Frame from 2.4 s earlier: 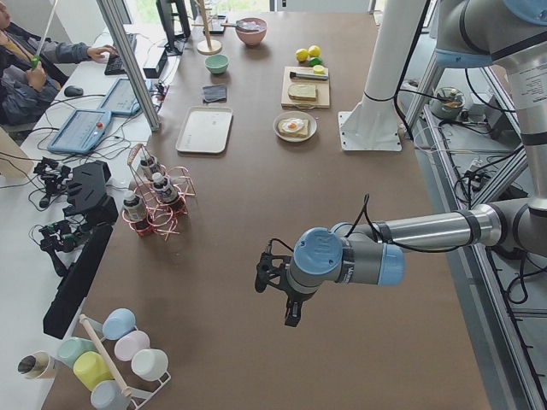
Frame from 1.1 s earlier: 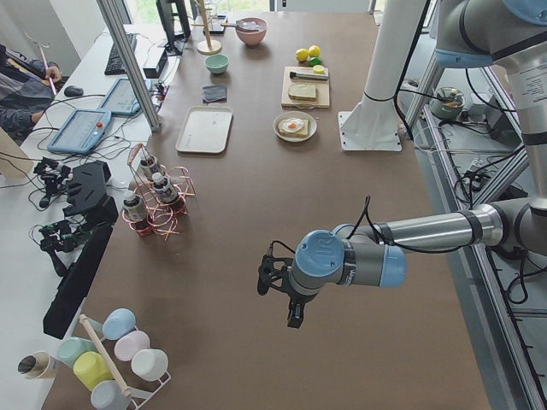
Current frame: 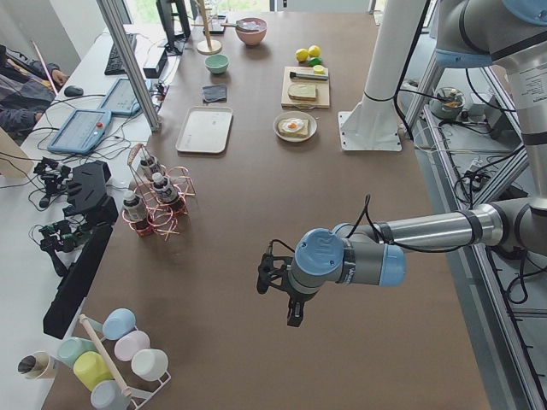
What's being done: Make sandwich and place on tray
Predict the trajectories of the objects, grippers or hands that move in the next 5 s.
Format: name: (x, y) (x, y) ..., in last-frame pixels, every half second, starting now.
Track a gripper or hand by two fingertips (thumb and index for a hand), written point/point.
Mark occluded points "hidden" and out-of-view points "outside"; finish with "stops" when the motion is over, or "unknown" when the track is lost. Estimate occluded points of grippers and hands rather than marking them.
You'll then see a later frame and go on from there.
hand on the right: (58, 81)/(66, 83) (59, 81)/(66, 83) (59, 81)/(66, 83) (56, 81)/(63, 84) (53, 80)/(59, 85) (49, 79)/(55, 86) stops
robot's left gripper: (290, 317)/(295, 284) (291, 317)/(295, 284) (291, 317)/(295, 284) (291, 317)/(295, 284) (287, 315)/(291, 282) (272, 297)/(276, 266) (274, 292)/(278, 261) (275, 283)/(279, 252) stops
robot's right gripper: (285, 7)/(285, 1) (285, 7)/(285, 1) (285, 7)/(285, 1) (285, 7)/(284, 1) (285, 7)/(285, 1) (289, 6)/(289, 0) (282, 10)/(282, 5) (280, 29)/(282, 24) (287, 50)/(289, 47) (295, 74)/(296, 69) (300, 84)/(300, 79)

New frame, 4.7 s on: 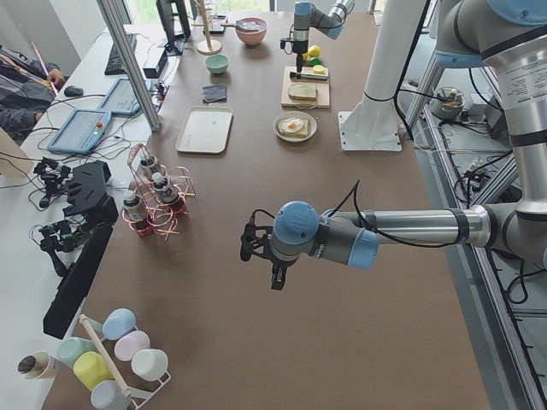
plain bread slice: (303, 91) (303, 91) (303, 91) (301, 91) (298, 91) (297, 93) (298, 107) (299, 122) (296, 124) stops
robot's right gripper: (298, 80)/(298, 75) (302, 86)/(302, 80) (302, 89)/(302, 83) (301, 90)/(302, 87) (300, 84)/(300, 83) (297, 88)/(297, 88) (300, 105)/(300, 105) (299, 115)/(299, 115) (296, 117)/(296, 116) stops

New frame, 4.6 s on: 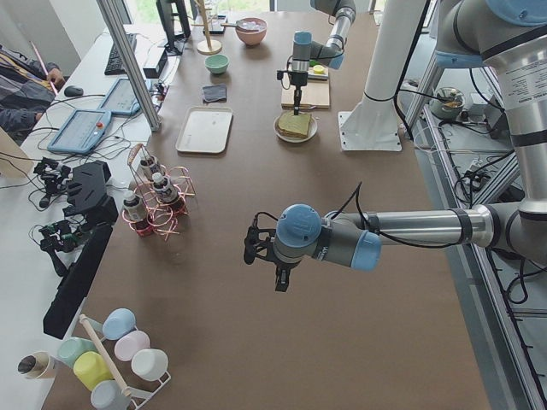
plain bread slice: (294, 124) (294, 124) (294, 124) (294, 124) hidden hidden hidden hidden hidden (287, 124) (279, 122)
robot's left gripper: (279, 282)/(282, 252) (276, 275)/(279, 244) (275, 232)/(276, 204) (284, 186)/(281, 162) (290, 160)/(286, 139) (287, 149)/(284, 133) (286, 145)/(284, 130) (292, 146)/(289, 134) (293, 147)/(291, 136) (293, 145)/(291, 136) (292, 141)/(292, 140)
robot's right gripper: (295, 117)/(295, 116) (293, 114)/(294, 112) (293, 99)/(294, 96) (288, 87)/(291, 85) (285, 78)/(288, 77) (283, 73)/(286, 71) stops

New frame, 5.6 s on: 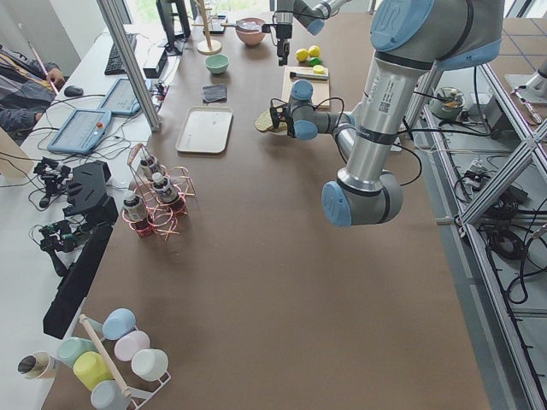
plain bread slice: (270, 120) (257, 113) (221, 116) (184, 119) (187, 122) (192, 125) stops
round cream plate: (284, 121) (269, 116) (233, 118) (197, 120) (200, 123) (204, 126) stops
bread slice with fried egg: (284, 122) (269, 116) (234, 119) (198, 121) (201, 124) (205, 127) stops
robot's left gripper: (285, 133)/(285, 133) (260, 127)/(260, 126) (220, 130)/(220, 129) (204, 136)/(204, 135) (210, 138)/(210, 136) (216, 144)/(213, 132) (228, 145)/(226, 128) (227, 161)/(232, 143) (222, 200)/(234, 179) (234, 251)/(249, 226) (243, 291)/(258, 262)
robot's right gripper: (280, 68)/(284, 66) (277, 65)/(282, 64) (276, 63)/(281, 61) (278, 62)/(281, 60) (277, 62)/(280, 61) (271, 58)/(275, 57) (259, 46)/(261, 43) (254, 29)/(254, 26) (258, 13)/(257, 8) (267, 1)/outside outside

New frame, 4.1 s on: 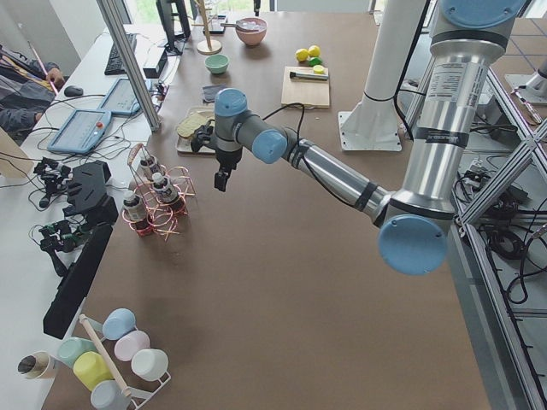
white reacher stick with green handle: (44, 71) (44, 71) (44, 72) (44, 72) (44, 72) (44, 72) (44, 72) (44, 72) (42, 69) (37, 61) (32, 53)
hand on the left: (40, 113)/(41, 117) (40, 113)/(41, 117) (40, 113)/(41, 117) (40, 113)/(41, 117) (40, 113)/(41, 117) (40, 113)/(41, 117) (40, 113)/(41, 117) (40, 113)/(41, 117) (39, 110)/(41, 114) (35, 102)/(40, 107) (32, 94)/(38, 99)
hand on the right: (49, 79)/(54, 86) (49, 79)/(54, 86) (49, 79)/(54, 86) (49, 79)/(54, 86) (49, 79)/(54, 86) (49, 79)/(54, 86) (48, 78)/(53, 86) (47, 78)/(53, 86) (44, 74)/(50, 81) (36, 64)/(41, 70) (28, 55)/(33, 58)
robot's left gripper: (223, 209)/(236, 188) (236, 261)/(252, 235) (244, 294)/(259, 264) (252, 299)/(265, 267) (255, 298)/(267, 266) (256, 299)/(269, 267) (253, 302)/(266, 270) (253, 303)/(265, 271) (255, 304)/(267, 271) (254, 302)/(267, 270) (253, 295)/(265, 264)
robot's right gripper: (260, 9)/(258, 4) outside outside outside outside outside stops

